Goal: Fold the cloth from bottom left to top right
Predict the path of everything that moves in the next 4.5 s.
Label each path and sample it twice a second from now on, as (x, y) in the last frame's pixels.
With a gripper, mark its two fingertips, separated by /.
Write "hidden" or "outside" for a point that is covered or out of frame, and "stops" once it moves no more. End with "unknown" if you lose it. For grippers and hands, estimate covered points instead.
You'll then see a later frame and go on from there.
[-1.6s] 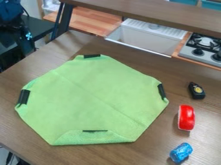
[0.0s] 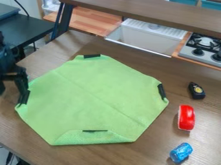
green cloth: (91, 101) (91, 101) (91, 101) (85, 101) (75, 101) (66, 100) (73, 100) (84, 97) (90, 94) (93, 97)
robot gripper: (26, 95)/(1, 95) (25, 103)/(8, 100) (24, 104)/(17, 101) (24, 101)/(20, 100) (23, 97)/(19, 95) (21, 92)/(18, 91) (55, 81)/(52, 80) (96, 71)/(93, 70) (115, 77)/(111, 76) (128, 78)/(113, 76)

